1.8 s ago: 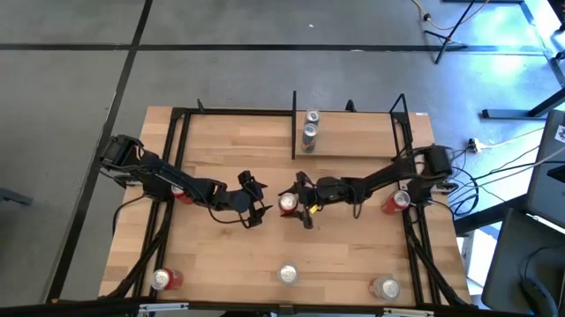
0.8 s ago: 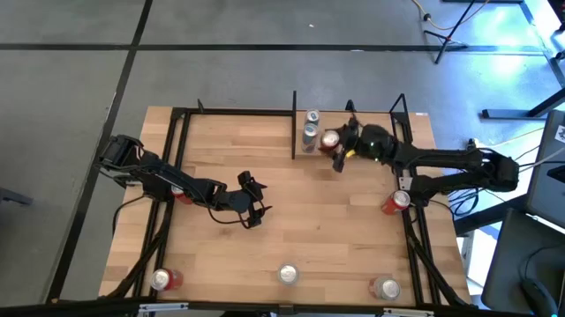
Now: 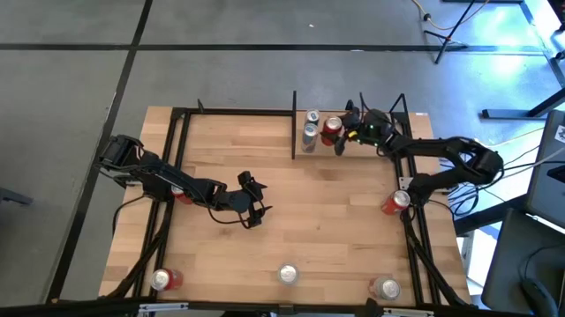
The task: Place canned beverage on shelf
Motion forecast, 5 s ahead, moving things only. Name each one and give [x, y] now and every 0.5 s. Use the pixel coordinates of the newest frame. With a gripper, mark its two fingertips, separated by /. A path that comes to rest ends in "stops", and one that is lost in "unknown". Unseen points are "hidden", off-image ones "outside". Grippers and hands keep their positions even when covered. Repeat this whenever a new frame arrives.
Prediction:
robot's left gripper: [268, 188]/[272, 206] [268, 188]/[272, 206] [268, 188]/[272, 206] [270, 194]/[272, 213] [249, 180]/[256, 199] [200, 164]/[213, 180] [178, 170]/[192, 183] [174, 179]/[187, 193] [179, 184]/[190, 198] [183, 185]/[193, 197] [211, 180]/[221, 192]
robot's right gripper: [321, 130]/[328, 119] [320, 130]/[326, 119] [319, 129]/[327, 113] [327, 135]/[333, 114] [318, 174]/[318, 149] [317, 173]/[319, 149] [318, 175]/[319, 151] [314, 176]/[315, 152] [313, 175]/[314, 151] [313, 175]/[314, 151] [314, 190]/[313, 165]

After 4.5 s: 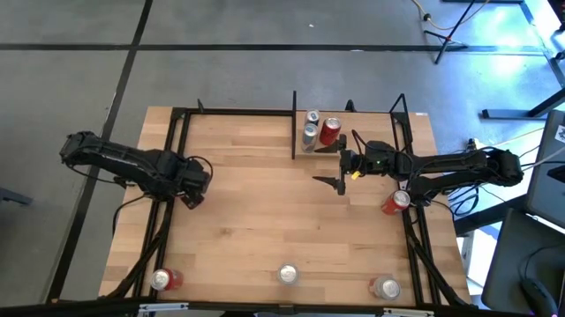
robot's left gripper: [182, 185]/[192, 197] [209, 180]/[218, 191] [254, 184]/[261, 199] [271, 192]/[277, 207] [272, 193]/[279, 211] [264, 180]/[270, 200] [250, 182]/[258, 200] [260, 184]/[267, 202] [262, 190]/[268, 208] stops
robot's right gripper: [313, 175]/[314, 151] [314, 188]/[313, 164] [309, 203]/[309, 180] [306, 204]/[306, 181] [306, 204]/[306, 181] [305, 205]/[305, 182] [288, 213]/[287, 191] [282, 208]/[283, 186] [288, 206]/[289, 183] [280, 210]/[280, 186] [271, 213]/[271, 190]

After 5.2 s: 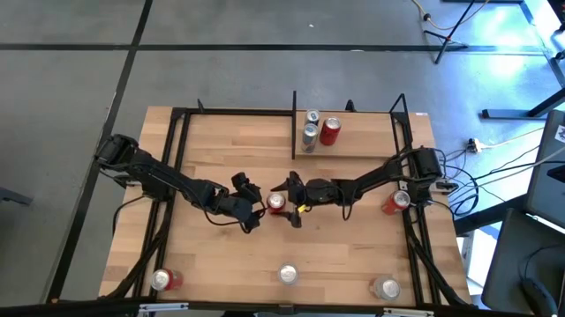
red soda can: [276, 205] [287, 198] [303, 178] [320, 159] [329, 146] [329, 145] stops
robot's left gripper: [261, 189]/[267, 208] [261, 193]/[265, 212] [261, 192]/[265, 211] [262, 192]/[265, 211] [262, 192]/[266, 211] [262, 191]/[266, 210] [262, 191]/[266, 210] [262, 191]/[266, 210] [268, 195]/[271, 215] [269, 230]/[269, 251] [266, 245]/[266, 267]
robot's right gripper: [270, 212]/[271, 191] [282, 204]/[282, 187] [313, 174]/[318, 159] [322, 148]/[329, 135] [323, 145]/[329, 133] [322, 141]/[330, 129] [321, 142]/[330, 127] [322, 139]/[331, 124] [327, 181]/[327, 161] [327, 245]/[322, 222] [306, 277]/[300, 253]

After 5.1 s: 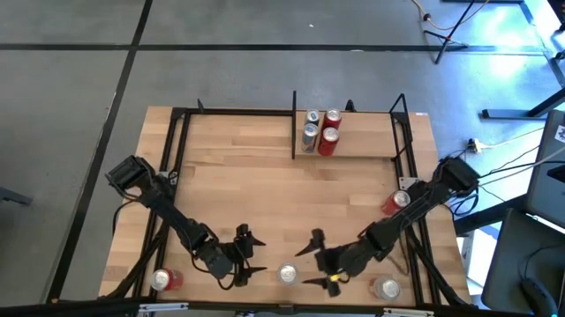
silver and red can: [288, 274] [288, 274] [289, 274] [290, 272] [300, 257] [322, 218] [341, 179] [350, 148] [351, 134] stops
robot's left gripper: [266, 246]/[267, 268] [261, 254]/[261, 275] [260, 254]/[261, 275] [260, 253]/[261, 274] [259, 257]/[258, 279] [259, 258]/[258, 279] [265, 248]/[265, 270] [268, 246]/[265, 268] [269, 240]/[265, 261] stops
robot's right gripper: [301, 281]/[296, 256] [284, 289]/[283, 264] [284, 285]/[285, 261] [283, 283]/[284, 261] [295, 266]/[295, 248] [313, 225]/[316, 208] [342, 177]/[349, 165] [348, 146]/[358, 136] [347, 133]/[355, 124] [347, 133]/[353, 123] [345, 135]/[350, 125]

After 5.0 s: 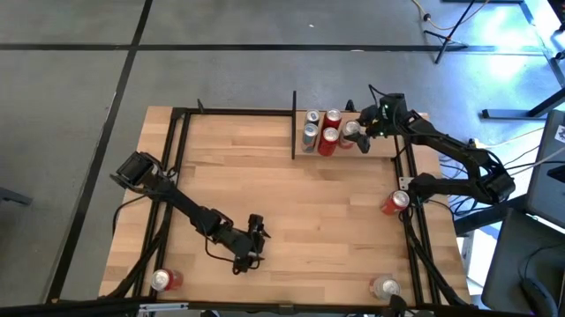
robot's left gripper: [271, 238]/[265, 258] [271, 238]/[266, 257] [272, 236]/[267, 256] [285, 239]/[280, 260] [302, 243]/[296, 266] [300, 248]/[294, 271] [300, 248]/[294, 271] [300, 248]/[294, 271] [296, 252]/[289, 275] [286, 265]/[277, 287] [287, 263]/[278, 284]
robot's right gripper: [345, 135]/[350, 125] [344, 132]/[352, 117] [347, 128]/[356, 115] [343, 195]/[347, 178] [365, 261]/[364, 240] [384, 289]/[394, 268] [383, 294]/[395, 274] [387, 299]/[396, 280] [358, 275]/[355, 258] [348, 253]/[338, 240] [349, 257]/[335, 235]

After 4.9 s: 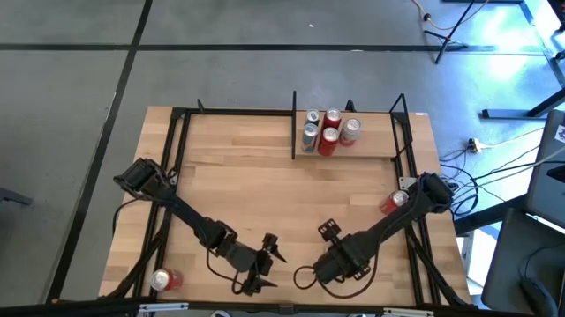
silver and red can: hidden [336, 251] [336, 251] [336, 251] [336, 251] [336, 251] [336, 251] [337, 251] [338, 247] [344, 231] [349, 199]
robot's left gripper: [287, 263]/[278, 285] [300, 238]/[297, 260] [314, 215]/[315, 236] [330, 213]/[333, 234] [329, 228]/[330, 249] [329, 236]/[327, 256] [309, 237]/[306, 259] [306, 243]/[302, 264] [305, 245]/[301, 266] [294, 257]/[288, 278] [284, 268]/[276, 289]
robot's right gripper: [346, 255]/[333, 236] [360, 278]/[354, 256] [348, 298]/[347, 275] [341, 291]/[342, 269] [344, 280]/[346, 259] [345, 265]/[350, 246] [341, 268]/[345, 247] [335, 257]/[342, 239] [333, 254]/[339, 237] [341, 239]/[343, 224] [350, 197]/[353, 182]

